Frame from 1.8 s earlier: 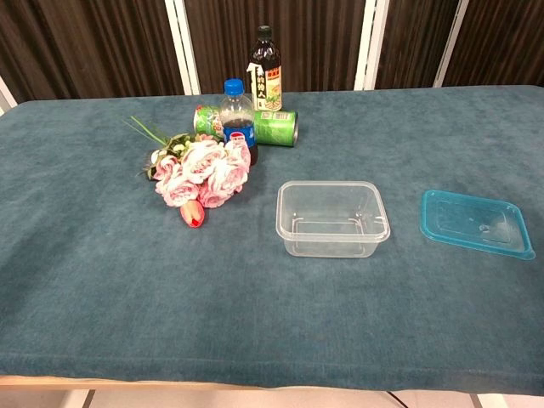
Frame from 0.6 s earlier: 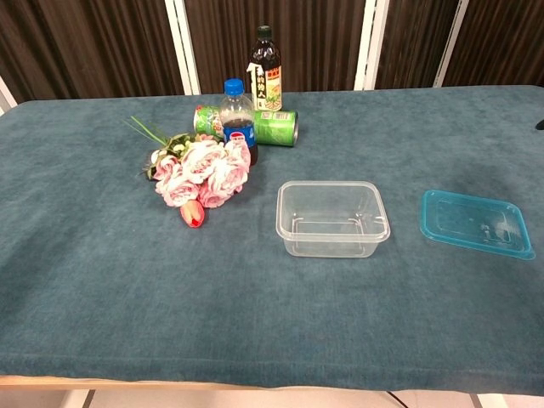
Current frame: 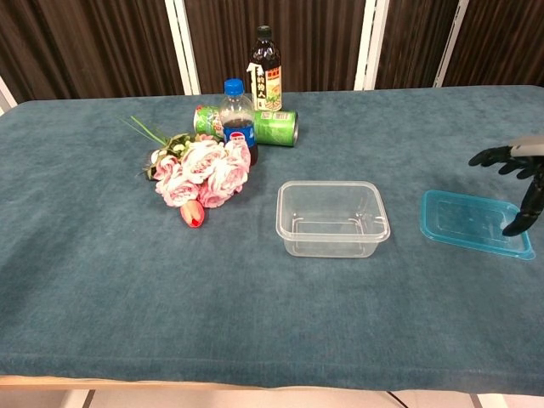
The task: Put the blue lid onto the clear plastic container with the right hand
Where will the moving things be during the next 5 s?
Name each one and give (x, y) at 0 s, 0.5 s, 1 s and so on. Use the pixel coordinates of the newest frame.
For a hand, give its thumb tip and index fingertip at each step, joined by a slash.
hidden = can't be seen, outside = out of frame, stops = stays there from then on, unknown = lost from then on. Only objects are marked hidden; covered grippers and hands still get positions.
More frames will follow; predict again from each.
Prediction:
blue plastic lid: (474, 223) (473, 223) (472, 223) (472, 223) (472, 222) (474, 214) (461, 184) (405, 160) (337, 161) (338, 185) (341, 199)
right robot hand: (504, 233)/(470, 164) (487, 245)/(454, 176) (475, 249)/(441, 180) (471, 253)/(440, 187) (471, 253)/(440, 188) (472, 244)/(444, 180) (459, 214)/(433, 147) (407, 194)/(374, 121) (341, 197)/(302, 122) (343, 222)/(304, 150) (346, 236)/(306, 164)

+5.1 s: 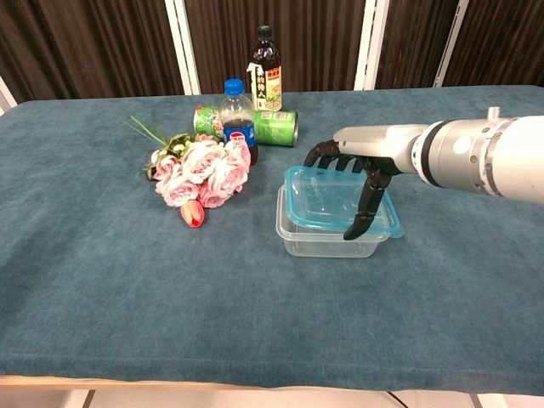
blue plastic lid: (341, 201) (340, 200) (335, 204) (332, 203) (329, 202) (328, 205) (328, 207) stops
right robot hand: (345, 237)/(306, 166) (344, 237)/(306, 166) (339, 241)/(301, 171) (335, 241)/(299, 170) (332, 241)/(296, 169) (332, 243)/(296, 172) (330, 245)/(296, 175) (330, 247)/(296, 177) stops

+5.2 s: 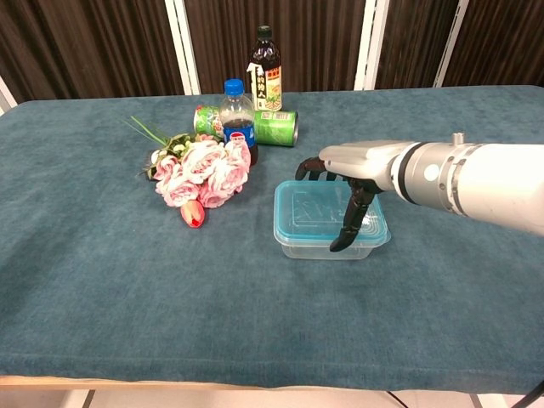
right robot hand: (332, 250)/(298, 179) (332, 249)/(298, 179) (336, 247)/(299, 171) (339, 246)/(301, 170) (343, 244)/(301, 168) (351, 234)/(308, 162) (369, 206)/(330, 151) (366, 204)/(332, 164) (366, 215)/(331, 175) (366, 222)/(332, 183) (364, 223)/(332, 186)

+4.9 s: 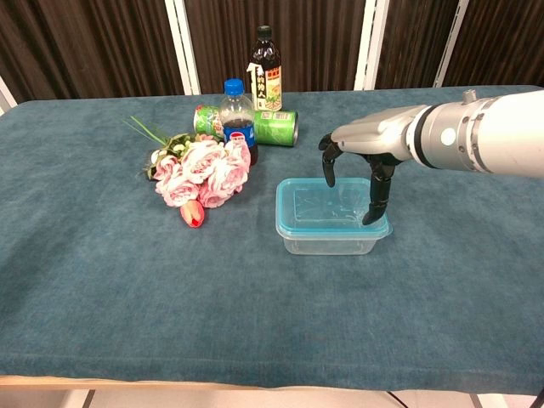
right robot hand: (364, 224)/(332, 186) (363, 222)/(332, 185) (365, 223)/(334, 187) (366, 224)/(335, 189) (365, 223)/(334, 187) (353, 216)/(322, 179) (333, 214)/(304, 176) (323, 220)/(296, 183) (318, 224)/(292, 187) (316, 226)/(292, 189) (315, 228)/(292, 190)

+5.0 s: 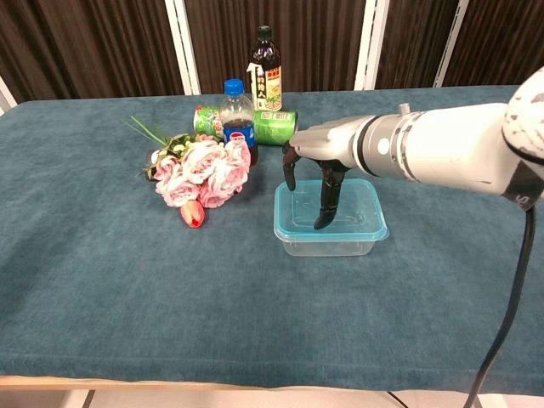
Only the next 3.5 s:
right robot hand: (315, 228)/(292, 190) (315, 229)/(292, 191) (314, 230)/(292, 192) (320, 220)/(295, 180) (379, 173)/(340, 116) (521, 156)/(456, 48) outside outside

